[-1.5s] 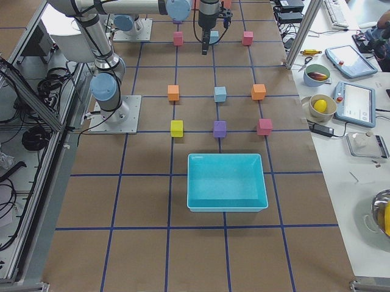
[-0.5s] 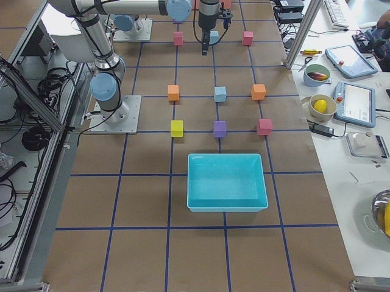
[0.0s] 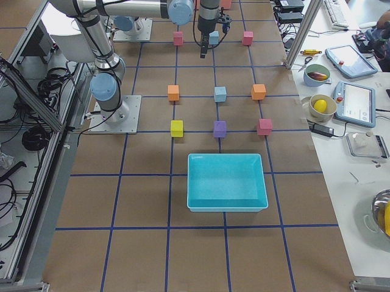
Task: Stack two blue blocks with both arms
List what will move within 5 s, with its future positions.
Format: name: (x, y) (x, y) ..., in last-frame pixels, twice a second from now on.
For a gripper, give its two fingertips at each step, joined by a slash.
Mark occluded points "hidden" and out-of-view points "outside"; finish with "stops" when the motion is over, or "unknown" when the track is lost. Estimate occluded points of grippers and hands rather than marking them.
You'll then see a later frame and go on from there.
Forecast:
light blue block: (220, 94) (220, 94) (220, 94) (220, 94) (220, 93) (220, 83) (220, 73) (210, 63) (204, 60) (201, 62) (198, 64)
right gripper: (202, 58)/(203, 52) (210, 69)/(211, 63) (218, 80)/(219, 73) (223, 90)/(224, 83) (222, 95)/(222, 88) (221, 86)/(221, 79) (221, 77)/(221, 71) (210, 66)/(211, 60) (206, 62)/(206, 56) stops
left gripper: outside outside outside (216, 27)/(216, 22) (215, 35)/(215, 30) (215, 37)/(215, 32) (214, 40)/(214, 35) (214, 40)/(214, 35) (213, 38)/(213, 33) (213, 34)/(213, 30) (212, 31)/(212, 26)

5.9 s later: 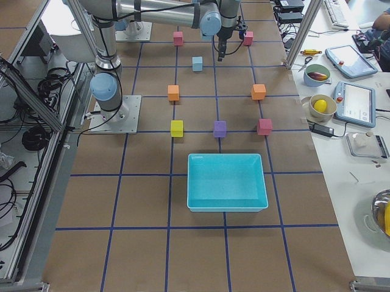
light blue block: (206, 33) (204, 42) (202, 51) (200, 53) (198, 55) stops
right gripper: (220, 61)/(220, 55) (216, 58)/(216, 52) (212, 55)/(212, 50) (211, 54)/(211, 48) stops
left gripper: (206, 36)/(206, 31) (203, 45)/(203, 40) (200, 54)/(201, 48) (198, 57)/(199, 51) (197, 58)/(198, 52) (199, 56)/(199, 50) outside outside outside outside outside

